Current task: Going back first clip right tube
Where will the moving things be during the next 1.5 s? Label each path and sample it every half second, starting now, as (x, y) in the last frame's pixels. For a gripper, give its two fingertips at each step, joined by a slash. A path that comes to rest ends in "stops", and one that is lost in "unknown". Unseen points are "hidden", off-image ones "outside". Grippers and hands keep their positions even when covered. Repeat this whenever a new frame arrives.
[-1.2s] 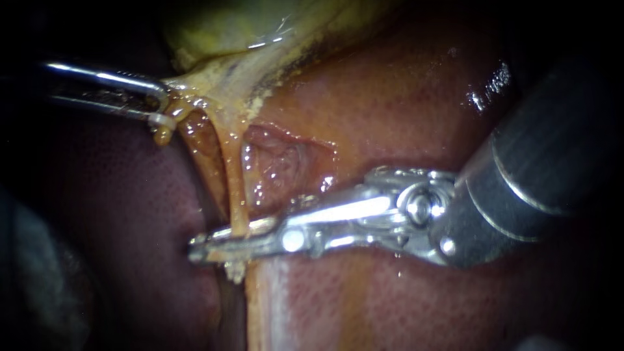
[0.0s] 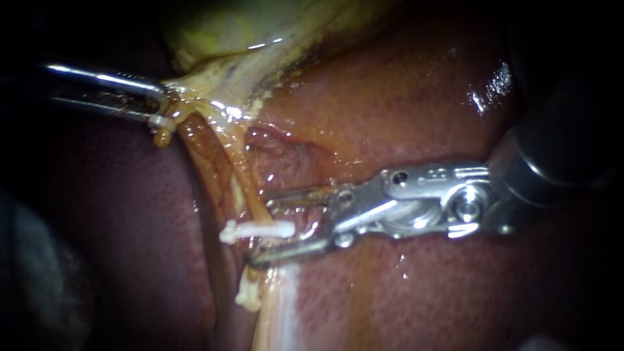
white surgical clip: (256, 230) (246, 233) (249, 234) (263, 241)
yellow-green gallbladder with tubes: (261, 57) (261, 57) (264, 58) (277, 66)
left gripper: (171, 93)/(164, 120) (171, 93)/(164, 120) (176, 94)/(169, 121) (202, 99)/(194, 127)
right gripper: (264, 199)/(250, 261) (329, 186)/(330, 255) (361, 172)/(360, 241) (374, 168)/(374, 236)

